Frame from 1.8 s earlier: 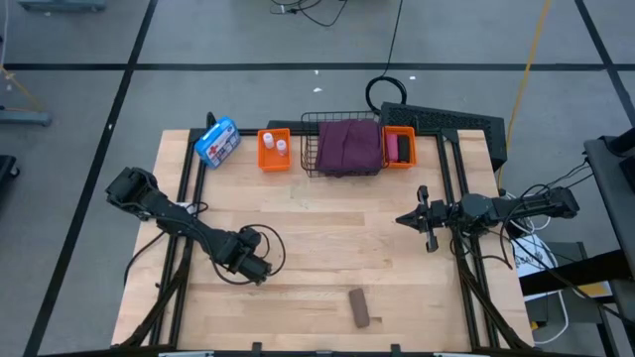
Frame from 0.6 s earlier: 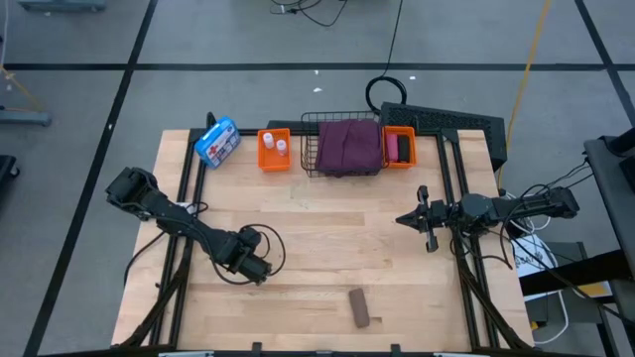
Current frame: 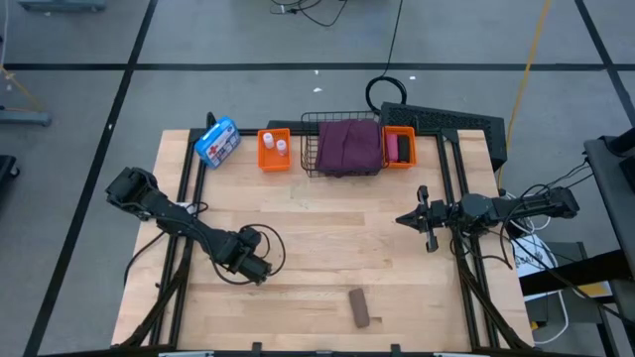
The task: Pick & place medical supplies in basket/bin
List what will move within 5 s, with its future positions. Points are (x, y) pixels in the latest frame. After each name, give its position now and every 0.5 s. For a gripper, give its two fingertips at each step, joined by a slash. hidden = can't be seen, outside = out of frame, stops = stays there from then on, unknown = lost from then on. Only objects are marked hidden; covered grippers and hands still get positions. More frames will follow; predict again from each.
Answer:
robot's left gripper: (239, 255)/(251, 263) (239, 254)/(251, 263) (239, 254)/(251, 263) (239, 254)/(251, 263) (239, 255)/(250, 263) (238, 255)/(250, 263) (241, 257)/(248, 262) (241, 257)/(248, 262) (252, 258)/(259, 263) (263, 239)/(270, 245) (280, 204)/(286, 209)

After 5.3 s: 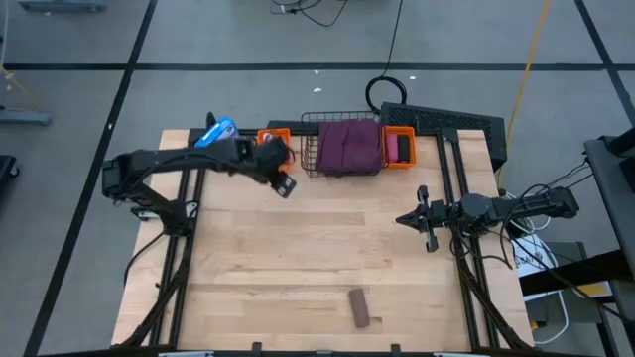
robot's left gripper: (280, 175)/(286, 180) (265, 133)/(273, 137) (260, 140)/(267, 143) (264, 152)/(271, 156) (267, 154)/(274, 158) (269, 156)/(276, 160) stops

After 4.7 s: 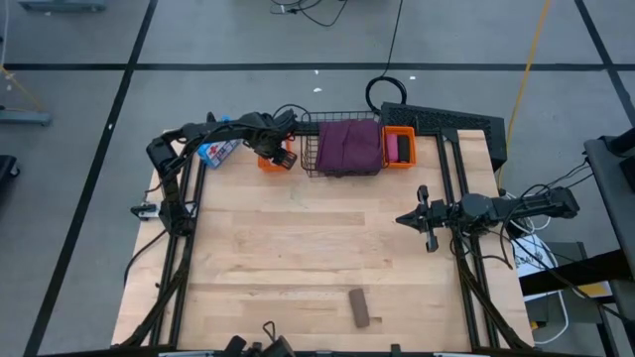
robot's left gripper: (270, 158)/(277, 162) (268, 160)/(277, 166) (267, 159)/(279, 166) (267, 156)/(279, 163) (263, 137)/(276, 144) (226, 114)/(238, 122) (180, 112)/(191, 124) (177, 129)/(189, 139) (209, 148)/(222, 156) (245, 157)/(251, 170) (255, 194)/(250, 210)

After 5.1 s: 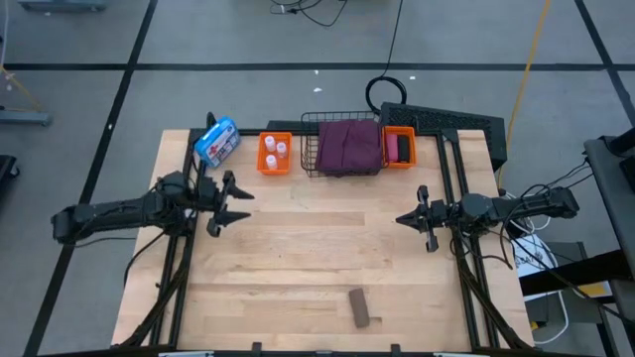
robot's right gripper: (396, 221)/(396, 221) (396, 221)/(396, 221) (396, 221)/(396, 221) (396, 221)/(396, 221) (396, 221)/(396, 221) (396, 221)/(396, 221) (406, 214)/(406, 214) (407, 199)/(407, 199) (392, 238)/(389, 232) (353, 316)/(343, 294) (365, 309)/(351, 296)

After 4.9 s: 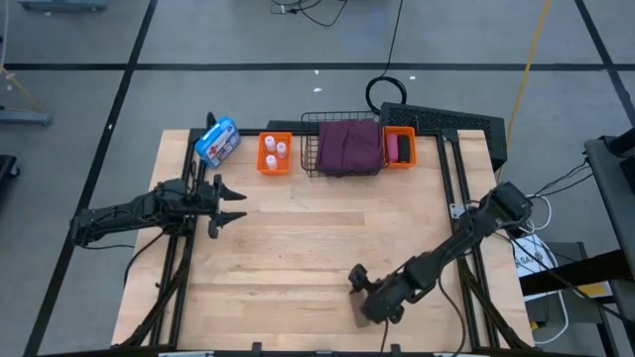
brown bandage roll: (359, 307) (341, 306) (336, 301) (337, 298) (339, 297) (332, 271) (322, 238) (361, 152) (383, 138) (394, 145) (392, 147)
robot's right gripper: (364, 309)/(351, 294) (349, 306)/(338, 293) (341, 298)/(332, 288) (334, 292)/(333, 276) (341, 307)/(343, 291) (338, 297)/(339, 285) (323, 258)/(323, 254) (357, 155)/(359, 152) (404, 125)/(407, 124) (400, 147)/(403, 147) (396, 149)/(403, 147)

